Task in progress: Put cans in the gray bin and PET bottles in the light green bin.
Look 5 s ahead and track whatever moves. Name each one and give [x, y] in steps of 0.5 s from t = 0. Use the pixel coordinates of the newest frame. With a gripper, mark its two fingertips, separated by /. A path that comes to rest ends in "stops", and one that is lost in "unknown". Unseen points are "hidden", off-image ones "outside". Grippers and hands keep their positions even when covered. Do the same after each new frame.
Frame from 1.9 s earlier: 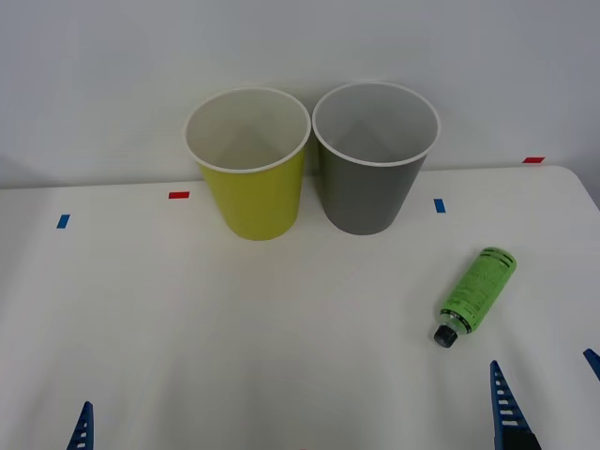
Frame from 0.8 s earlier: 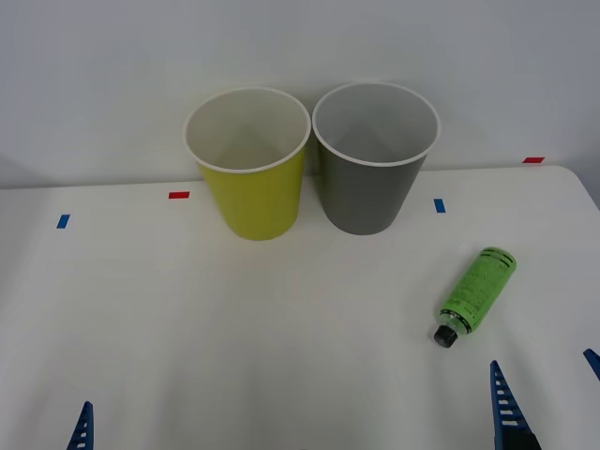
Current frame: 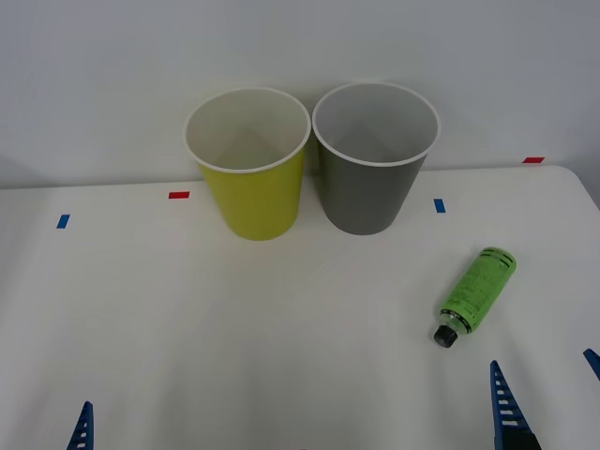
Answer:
robot's right gripper: [498, 367]/[584, 356] [497, 368]/[583, 357] [472, 388]/[552, 378] [482, 349]/[553, 346] [503, 317]/[571, 323] [510, 303]/[576, 323] [503, 286]/[558, 321] [495, 284]/[548, 323] [492, 269]/[541, 308] [488, 264]/[537, 301] [495, 266]/[545, 303]

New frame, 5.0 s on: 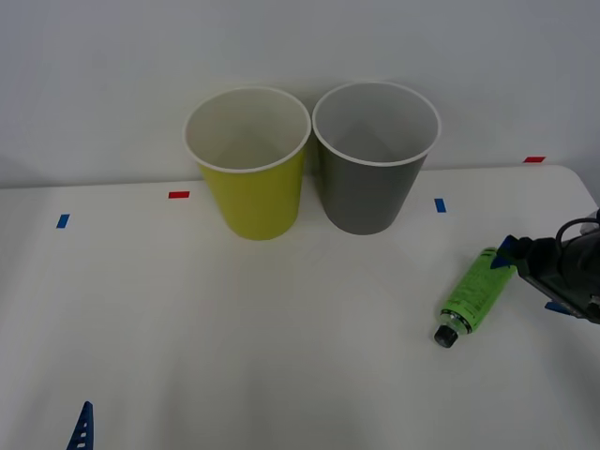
green-labeled PET bottle: [477, 294] [477, 294] [477, 294] [477, 294] [477, 294] [477, 294] [478, 294] [479, 296] [482, 300] [488, 300] [495, 295]
robot's right gripper: [495, 266]/[545, 303] [499, 265]/[545, 305] [481, 249]/[524, 293] [486, 248]/[527, 292] [486, 251]/[527, 295] [480, 252]/[517, 297] [479, 258]/[517, 302] [473, 260]/[509, 304] [476, 267]/[504, 300] [492, 279]/[499, 286] [494, 268]/[503, 275]

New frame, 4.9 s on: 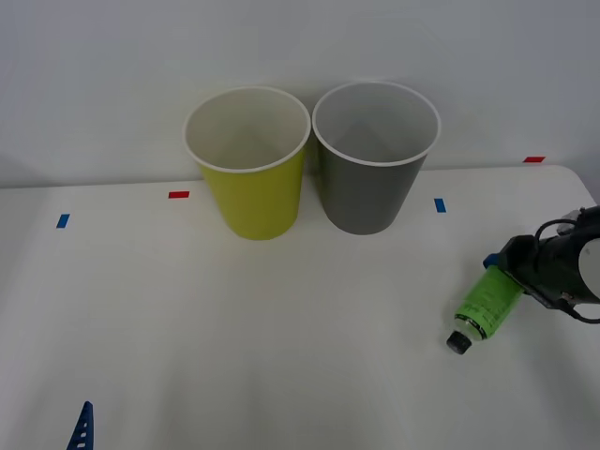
green-labeled PET bottle: [493, 298] [508, 275] [523, 253] [531, 232] [499, 191] [448, 131] [389, 86] [327, 46] [279, 30] [248, 34] [243, 51]
robot's right gripper: [493, 271]/[501, 277] [490, 244]/[501, 247] [498, 212]/[510, 211] [515, 189]/[528, 187] [477, 148]/[490, 145] [428, 83]/[442, 78] [362, 12]/[376, 5] outside outside outside outside

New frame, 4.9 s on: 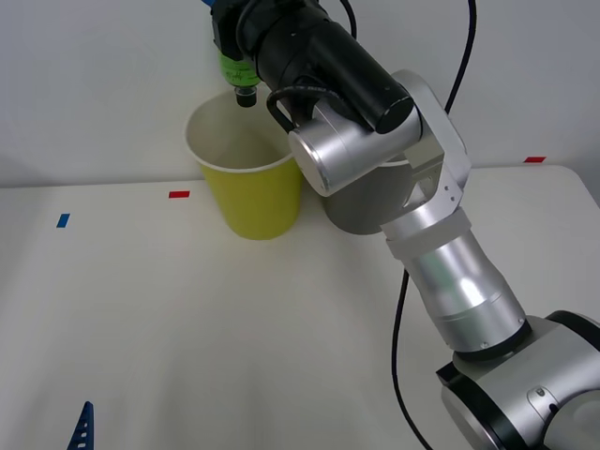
green-labeled PET bottle: [241, 36] [255, 150] [272, 165] stops
robot's right gripper: outside outside outside outside outside outside [409, 43]/[504, 7] [459, 73]/[556, 49] [476, 132]/[568, 115] [486, 224]/[570, 216] [478, 240]/[561, 233]

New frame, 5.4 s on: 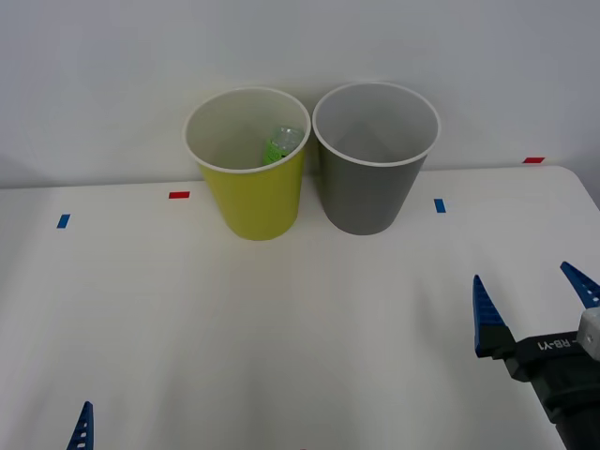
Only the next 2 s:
robot's right gripper: [480, 281]/[561, 270] [484, 336]/[566, 329] [487, 371]/[571, 363] [491, 379]/[576, 372] [491, 379]/[576, 372]

